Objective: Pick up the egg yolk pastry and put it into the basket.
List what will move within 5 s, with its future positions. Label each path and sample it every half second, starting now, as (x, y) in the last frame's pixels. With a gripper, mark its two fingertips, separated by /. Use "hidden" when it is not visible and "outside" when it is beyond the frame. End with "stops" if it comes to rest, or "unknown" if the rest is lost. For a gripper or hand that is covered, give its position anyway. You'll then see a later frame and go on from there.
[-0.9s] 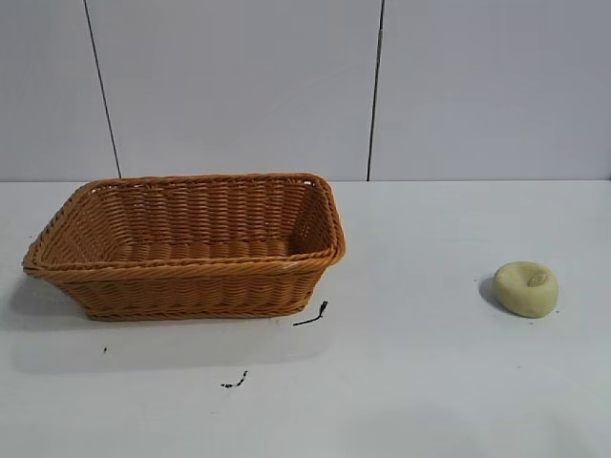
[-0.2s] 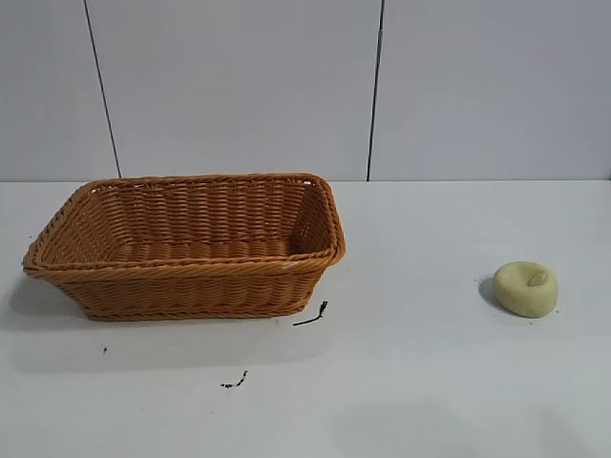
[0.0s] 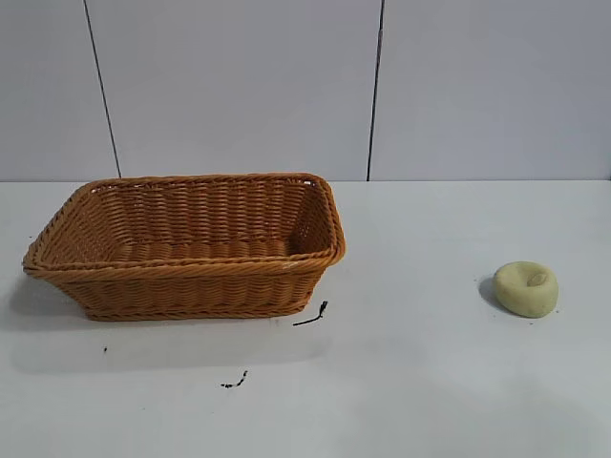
pale yellow egg yolk pastry: (525, 289) (525, 289) (525, 289) (525, 289) (525, 289) (526, 289) (536, 204) (476, 97) (295, 112) (229, 199) (215, 244)
robot's right gripper: outside outside (534, 193)/(587, 194) (494, 250)/(543, 249) (488, 273)/(535, 272) (498, 287)/(529, 286) (515, 227)/(525, 226) (475, 86)/(484, 86) (262, 96)/(271, 95) (212, 210)/(220, 207) (182, 228)/(229, 215)

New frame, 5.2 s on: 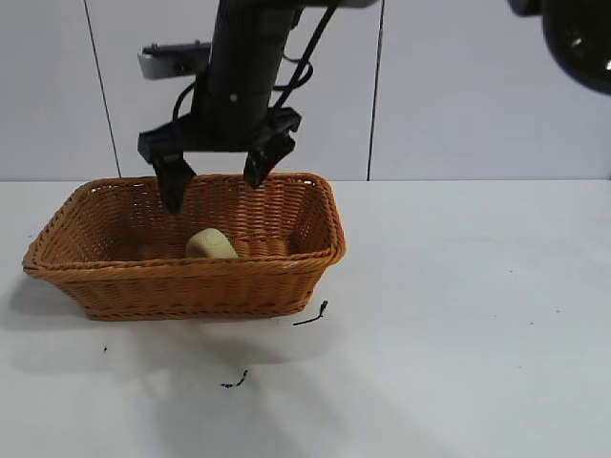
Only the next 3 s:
robot's right gripper: (178, 196)/(229, 184) (325, 101)/(370, 98) (476, 99)/(524, 100) (527, 61)/(584, 64) outside outside outside

